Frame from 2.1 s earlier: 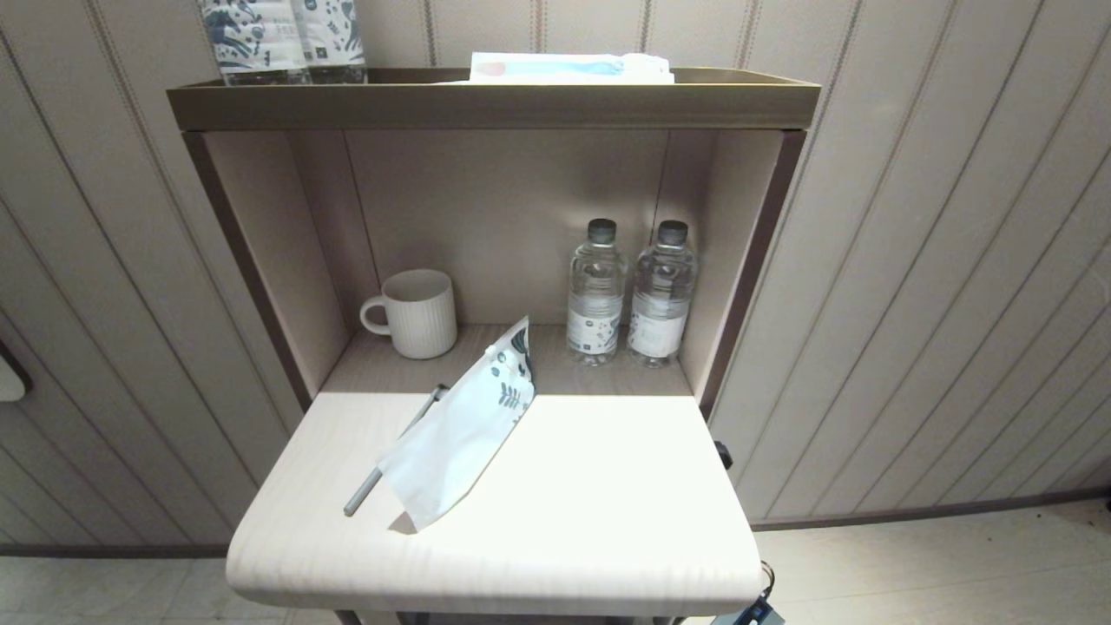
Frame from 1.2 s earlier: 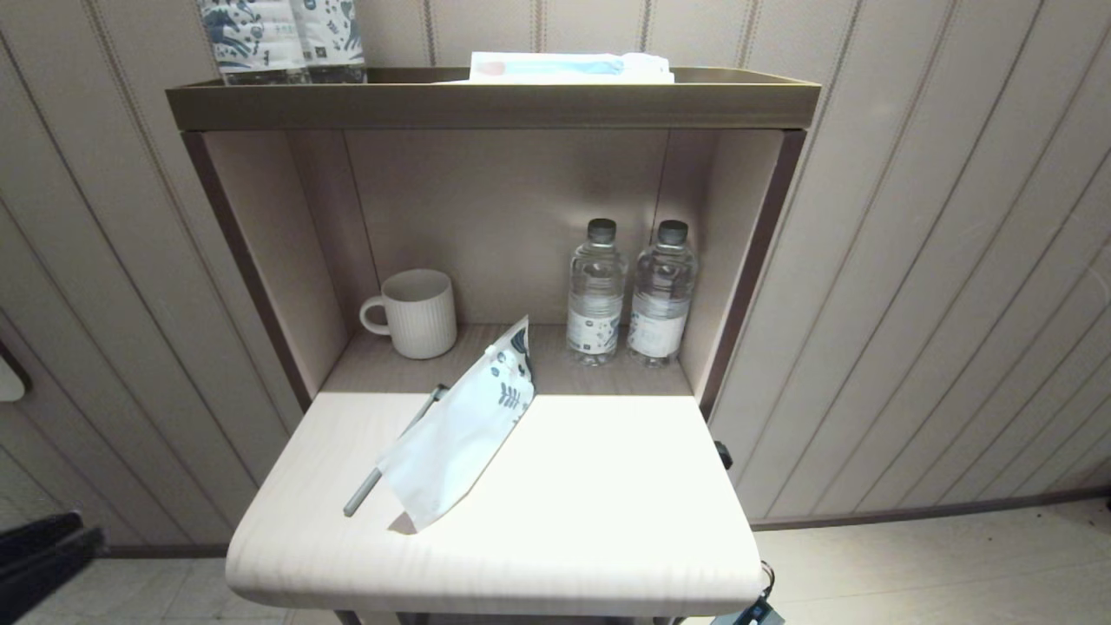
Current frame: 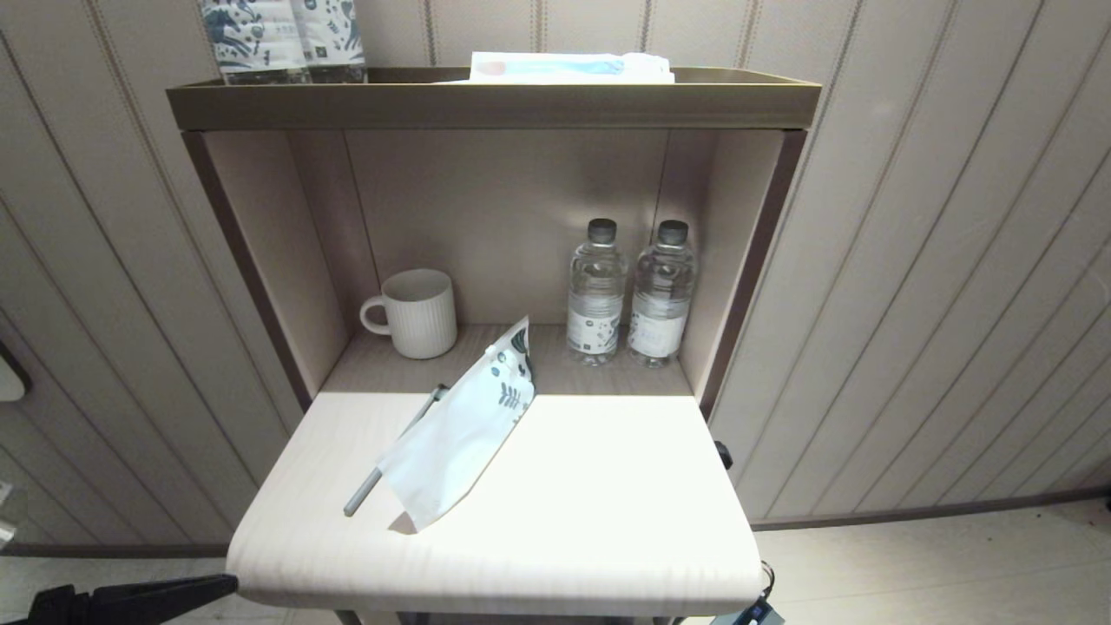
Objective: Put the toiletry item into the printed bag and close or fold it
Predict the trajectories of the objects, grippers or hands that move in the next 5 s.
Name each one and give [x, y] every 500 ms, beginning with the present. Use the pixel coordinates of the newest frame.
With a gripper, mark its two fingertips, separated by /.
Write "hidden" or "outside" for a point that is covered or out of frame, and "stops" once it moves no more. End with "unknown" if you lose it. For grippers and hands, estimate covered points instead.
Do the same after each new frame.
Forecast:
white leaf-printed zip bag: [462, 422] [462, 422] [462, 422] [462, 422] [463, 421] [467, 417] [461, 409] [450, 366] [458, 395] [510, 556] [527, 526]
robot's left gripper: [236, 575]/outside [311, 437]/[368, 455] [369, 422]/[433, 428] [375, 439]/[446, 440] [400, 445]/[480, 447] [417, 445]/[478, 444] [444, 444]/[446, 444] [427, 409]/[429, 409] [366, 429]/[367, 431] [390, 608]/[390, 613] [445, 509]/[445, 513]

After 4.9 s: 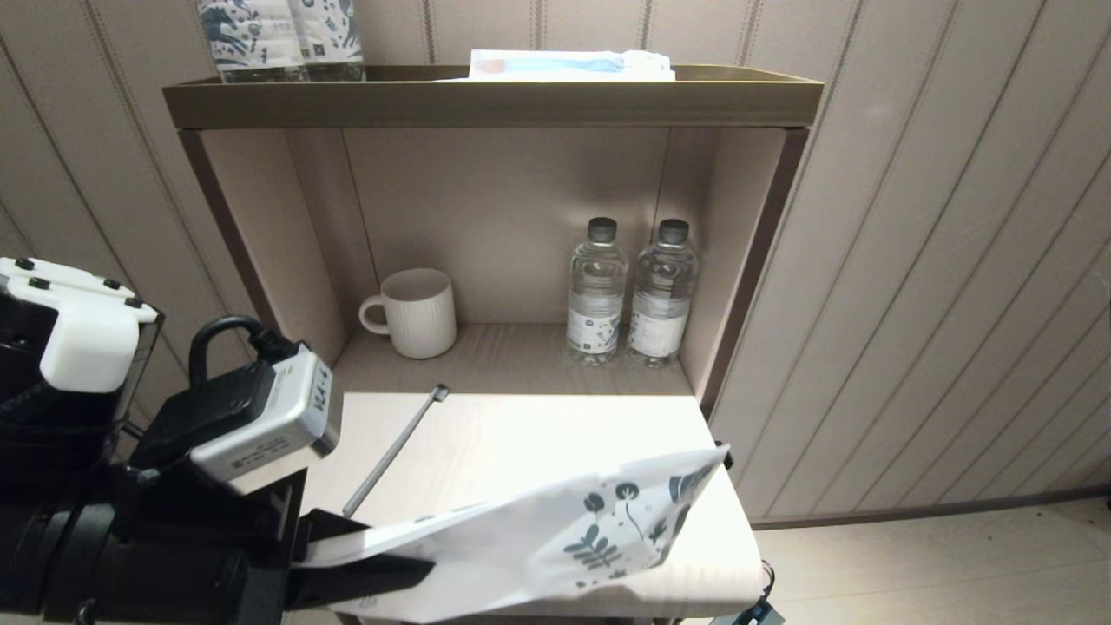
white leaf-printed zip bag: [521, 540] [545, 488] [573, 561] [605, 572] [608, 575] [608, 576] [608, 578] [599, 581] [599, 575] [599, 593] [577, 591]
robot's left gripper: [425, 555]/[426, 560] [457, 492]/[458, 496] [461, 569]/[461, 574] [465, 574]/[465, 579] [483, 570]/[482, 575] [487, 574]/[487, 578] [487, 574]/[487, 578] [487, 574]/[487, 579] [495, 530]/[489, 611] [463, 411]/[456, 532] [515, 388]/[513, 534]
robot's right gripper: outside [886, 524]/[889, 522] outside outside/[976, 516] outside/[775, 481] outside/[710, 465] [727, 617]/[692, 495] [705, 551]/[703, 545] [704, 570]/[702, 563] [707, 589]/[705, 582] [683, 592]/[681, 585]

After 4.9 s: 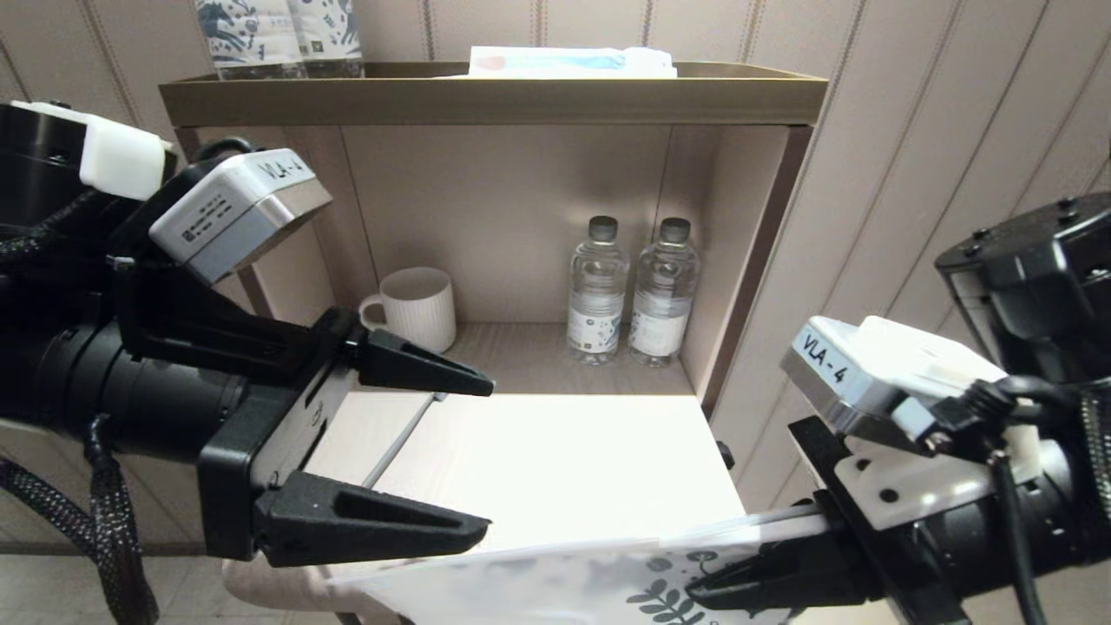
white leaf-printed zip bag: [581, 594] [565, 582] [544, 565] [526, 551] [517, 545] [519, 543] [534, 541] [549, 539] [583, 528] [641, 499] [697, 473]
robot's left gripper: [487, 383]/[480, 520] [551, 415]/[555, 582] [567, 418]/[584, 597] [566, 416]/[585, 593] [565, 418]/[585, 590] [575, 480]/[578, 506] [586, 509]/[587, 518] [590, 498]/[591, 506] [592, 499]/[594, 507] [584, 482]/[585, 489] [568, 427]/[569, 432]
robot's right gripper: [689, 590]/[688, 582] [665, 576]/[663, 569] [643, 571]/[642, 565] [618, 541]/[617, 535] [611, 534]/[611, 529] [608, 534]/[607, 528] [611, 530]/[610, 524] [657, 519]/[656, 513] [688, 510]/[687, 505] [733, 499]/[732, 494] [776, 479]/[775, 475]

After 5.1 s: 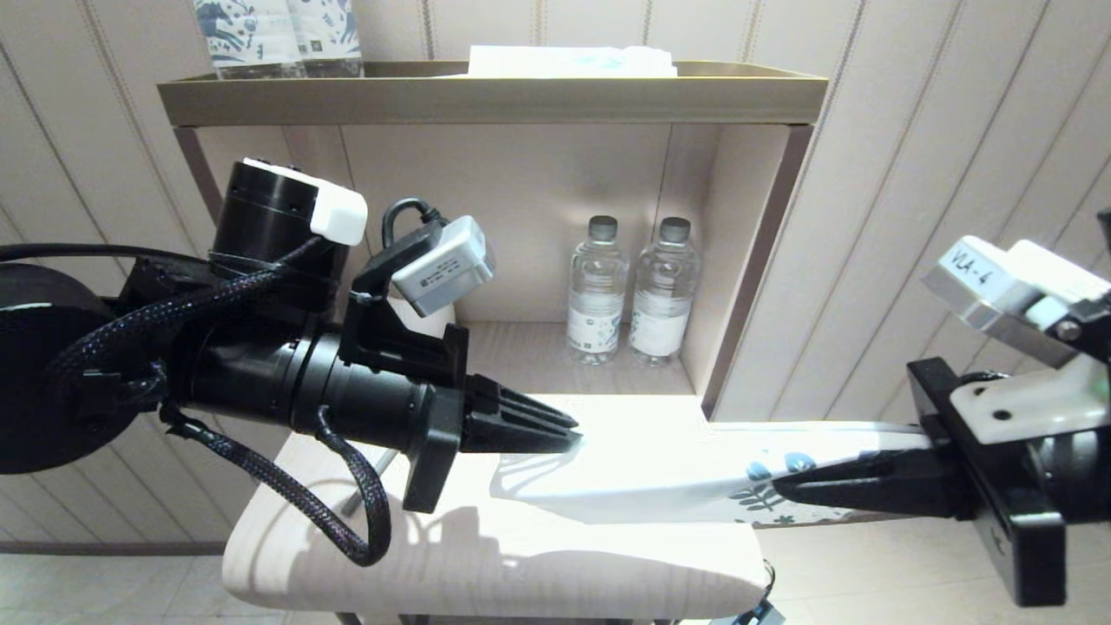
white leaf-printed zip bag: [703, 470] [718, 469] [722, 477] [715, 474] [715, 472] [727, 458] [739, 445] [741, 441] [737, 442] [732, 448] [725, 451]
robot's left gripper: [565, 423]/[566, 428] [543, 395]/[544, 399] [537, 391]/[539, 396] [530, 374]/[547, 430] [520, 371]/[541, 449] [511, 367]/[536, 451] [409, 386]/[438, 440] [370, 437]/[372, 438] [396, 441]/[404, 448] [385, 438]/[428, 477] [384, 420]/[440, 460]
robot's right gripper: [779, 480]/[778, 475] [800, 479]/[799, 474] [797, 488]/[795, 483] [786, 486]/[785, 481] [795, 488]/[794, 483] [790, 477]/[789, 472] [821, 462]/[819, 457] [825, 461]/[823, 456] [822, 460]/[821, 455] [815, 466]/[813, 461] [803, 470]/[802, 466]

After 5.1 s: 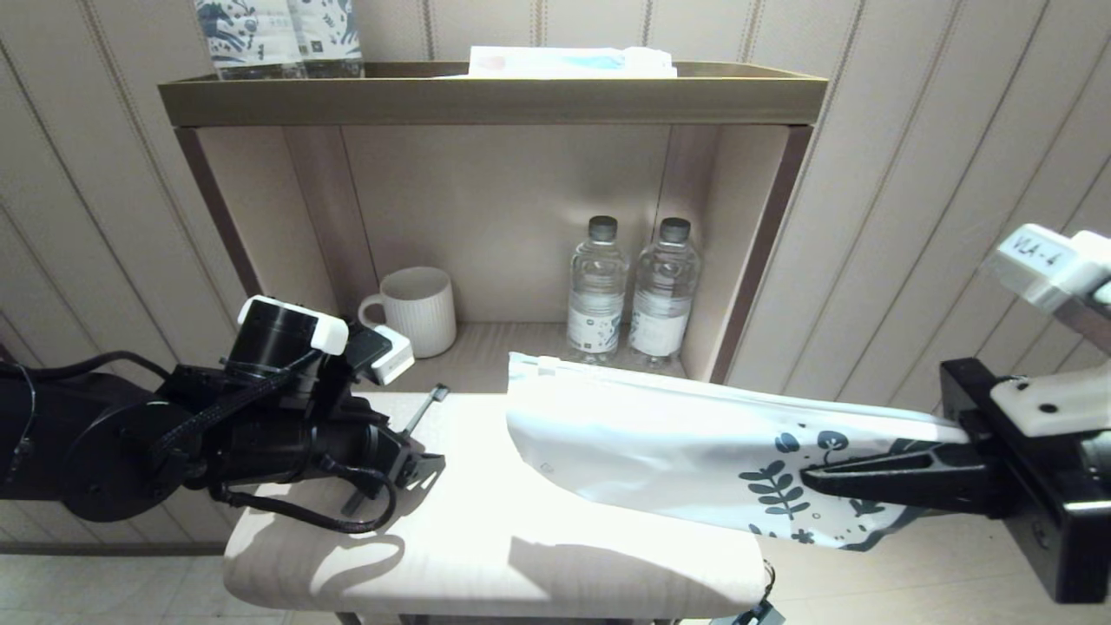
white leaf-printed zip bag: [724, 451] [716, 453] [715, 445] [713, 436] [678, 420] [648, 420] [629, 428] [618, 420] [608, 413] [611, 423] [614, 433]
grey toothbrush: [396, 450] [396, 450] [397, 417] [399, 379] [415, 303] [444, 267] [476, 272] [491, 266] [505, 260] [507, 288] [492, 335]
robot's left gripper: [383, 422]/[439, 462] [387, 434]/[421, 459] [402, 440]/[405, 442] [408, 360]/[411, 361] [405, 266]/[408, 267] [453, 236]/[456, 237] [478, 293]/[481, 295] [478, 335]/[481, 338] [514, 245]/[518, 246] [574, 253]/[578, 253] [539, 290]/[543, 290]
robot's right gripper: [801, 471]/[800, 466] [790, 471]/[789, 466] [792, 473]/[791, 469] [782, 459]/[781, 454] [741, 440]/[742, 436] [701, 457]/[703, 453] [686, 440]/[688, 436] [676, 441]/[679, 437] [655, 446]/[657, 442] [649, 452]/[651, 448] [647, 462]/[649, 459]

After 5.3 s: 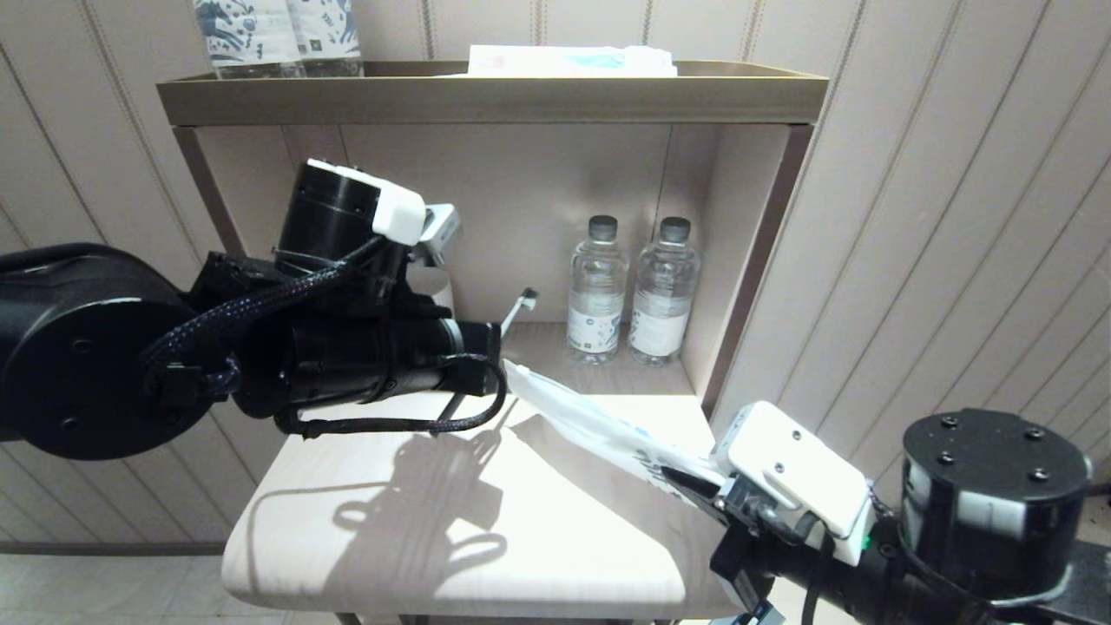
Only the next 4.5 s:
white leaf-printed zip bag: [616, 439] [644, 452] [654, 455] [649, 453] [634, 471] [615, 483] [596, 471] [580, 465] [568, 462] [571, 456]
grey toothbrush: [484, 359] [448, 420] [458, 448] stops
robot's left gripper: [488, 345]/[491, 345] [440, 392]/[444, 392] [428, 401]/[480, 410] [419, 355]/[491, 363] [377, 365]/[391, 367] [364, 378]/[363, 379] [397, 403]/[397, 404] [412, 418]/[411, 420] [412, 410]/[408, 425] [390, 361]/[374, 415]
robot's right gripper: [665, 469]/[667, 466] [700, 490]/[702, 487] [707, 487]/[709, 483] [706, 483]/[708, 479] [702, 493]/[704, 489] [690, 511]/[691, 506] [673, 494]/[673, 490] [644, 492]/[645, 488] [632, 486]/[633, 482] [639, 485]/[640, 481]

